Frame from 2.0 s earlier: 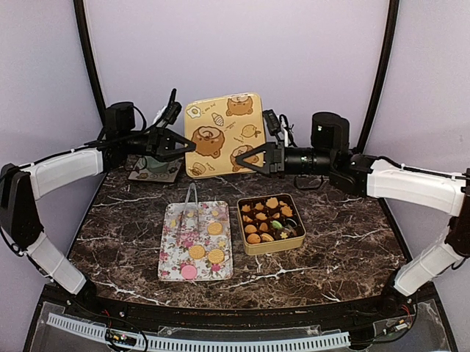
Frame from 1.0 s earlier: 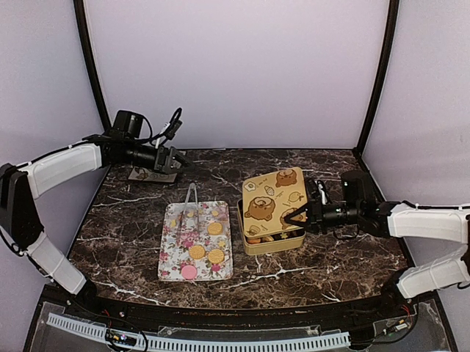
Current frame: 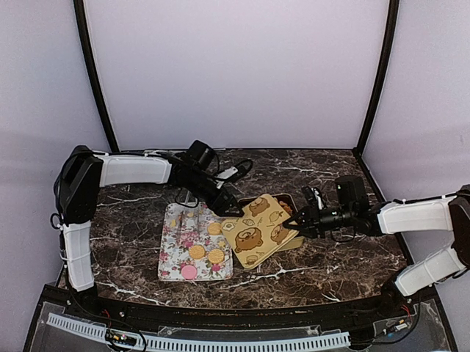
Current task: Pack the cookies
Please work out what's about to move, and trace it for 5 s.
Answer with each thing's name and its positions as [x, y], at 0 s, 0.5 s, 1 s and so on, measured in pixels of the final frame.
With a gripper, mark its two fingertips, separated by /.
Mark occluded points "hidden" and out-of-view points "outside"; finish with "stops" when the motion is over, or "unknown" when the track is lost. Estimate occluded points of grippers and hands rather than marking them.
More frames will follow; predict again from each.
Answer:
yellow bear-print tin lid: [261, 231] [233, 249] [228, 252] [228, 252] [231, 245] [258, 210] [269, 226] [270, 228] [269, 228] [268, 227] [268, 224]
robot's left gripper: [233, 205]/[242, 215] [235, 205]/[243, 217] [216, 195]/[223, 206] [203, 219]/[207, 229] [205, 226]/[209, 235] [212, 202]/[214, 212] [223, 213]/[227, 223] [227, 218]/[230, 230] [230, 218]/[232, 233] [228, 220]/[229, 237] [230, 219]/[231, 237]
robot's right gripper: [284, 225]/[287, 228] [290, 221]/[293, 225] [271, 237]/[280, 242] [247, 256]/[258, 260] [246, 241]/[247, 242] [284, 208]/[285, 209] [295, 225]/[295, 227] [296, 227]/[297, 230] [295, 222]/[298, 229] [295, 221]/[298, 226] [295, 215]/[298, 220]

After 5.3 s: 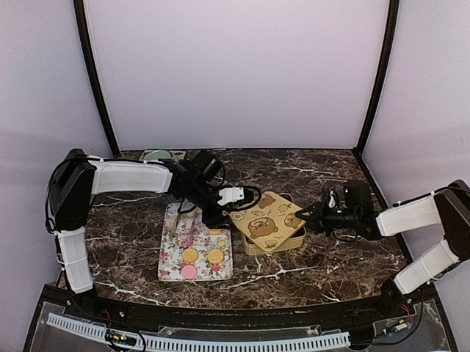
robot's left gripper: [232, 210]/[233, 229] [234, 207]/[235, 226] [235, 207]/[236, 226] [235, 207]/[236, 226] [235, 205]/[235, 224] [235, 201]/[236, 220] [238, 196]/[240, 215] [242, 193]/[245, 212] [245, 186]/[248, 208] [220, 200]/[222, 220] [226, 212]/[228, 229]
robot's right gripper: [296, 215]/[298, 219] [294, 210]/[298, 217] [297, 208]/[308, 218] [296, 191]/[308, 197] [289, 207]/[298, 209] [295, 215]/[300, 216] [294, 217]/[299, 218] [291, 213]/[297, 215] [293, 208]/[303, 210] [303, 202]/[309, 204] [307, 216]/[307, 216]

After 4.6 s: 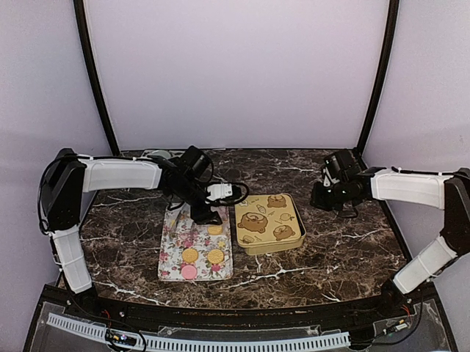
robot's left gripper: [219, 206]/[220, 224] [232, 213]/[234, 230] [236, 210]/[239, 227] [239, 206]/[243, 223] [239, 212]/[242, 228] [237, 212]/[239, 228] [238, 212]/[241, 228] [239, 213]/[241, 228] [232, 214]/[234, 231] [239, 195]/[243, 210] [246, 191]/[252, 205]
robot's right gripper: [311, 203]/[312, 203] [303, 219]/[303, 219] [303, 222]/[303, 222] [310, 220]/[310, 220] [300, 224]/[300, 224] [300, 225]/[300, 225] [306, 198]/[314, 203] [292, 209]/[299, 213] [291, 205]/[296, 208] stops

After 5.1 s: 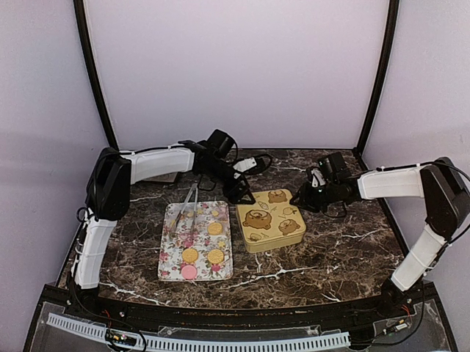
robot's left gripper: [248, 188]/[254, 203] [251, 193]/[255, 204] [251, 197]/[255, 204] [254, 196]/[257, 200] [255, 194]/[258, 198] [231, 196]/[236, 206] [224, 211]/[229, 221] [238, 215]/[243, 224] [238, 213]/[243, 221] [230, 212]/[236, 220] [239, 215]/[245, 223]

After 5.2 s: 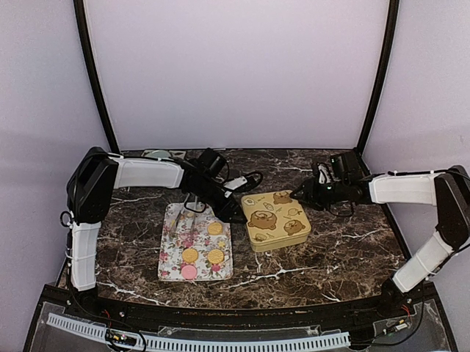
robot's left gripper: [240, 214]/[246, 222] [242, 213]/[248, 222] [242, 213]/[248, 221] [243, 211]/[249, 220] [240, 207]/[248, 217] [244, 203]/[252, 214] [186, 166]/[201, 177] [131, 189]/[150, 195] [120, 192]/[142, 197] [111, 187]/[135, 191] unknown
robot's right gripper: [290, 196]/[298, 201] [288, 193]/[298, 199] [289, 200]/[300, 205] [295, 191]/[306, 197] [295, 199]/[303, 203] [296, 186]/[310, 193] [324, 166]/[348, 175] [367, 181]/[393, 191] [381, 191]/[405, 204] [362, 181]/[387, 187] unknown

